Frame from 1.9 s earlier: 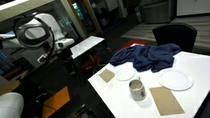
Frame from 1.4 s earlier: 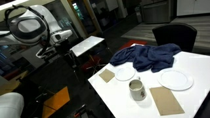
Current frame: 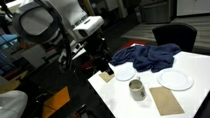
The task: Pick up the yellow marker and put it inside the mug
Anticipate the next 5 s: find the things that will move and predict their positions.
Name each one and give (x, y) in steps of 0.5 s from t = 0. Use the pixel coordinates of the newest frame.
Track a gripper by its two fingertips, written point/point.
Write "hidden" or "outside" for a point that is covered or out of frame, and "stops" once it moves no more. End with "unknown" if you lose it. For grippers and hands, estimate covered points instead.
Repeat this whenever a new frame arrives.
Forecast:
gripper: (113, 72)/(111, 60) (130, 93)/(128, 76) (140, 114)/(137, 93) outside/(140, 107) outside/(141, 105) outside/(143, 111) outside/(145, 114) outside/(147, 116) outside outside outside/(150, 117)

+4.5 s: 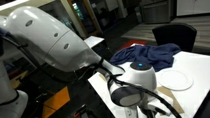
yellow marker: hidden (147, 117) (135, 107) (121, 94) (111, 83) (108, 77) (109, 74) (113, 69) (117, 67) (123, 68) (128, 77)
gripper: outside outside/(149, 116) (143, 109)/(141, 106) (125, 91)/(124, 89) (115, 80)/(114, 78) (111, 73)/(111, 72) (111, 72)/(111, 71) (116, 68)/(115, 67) (118, 64)/(119, 62) (123, 66)/(124, 64) (127, 76)/(128, 73)

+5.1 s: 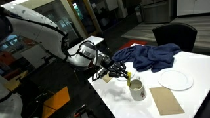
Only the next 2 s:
yellow marker: (129, 79) (132, 80) (136, 83) (135, 88) (136, 89)
gripper: (128, 78)/(130, 75) (131, 78)/(132, 76) (136, 81)/(137, 79) (136, 84)/(139, 79) (131, 80)/(138, 71)

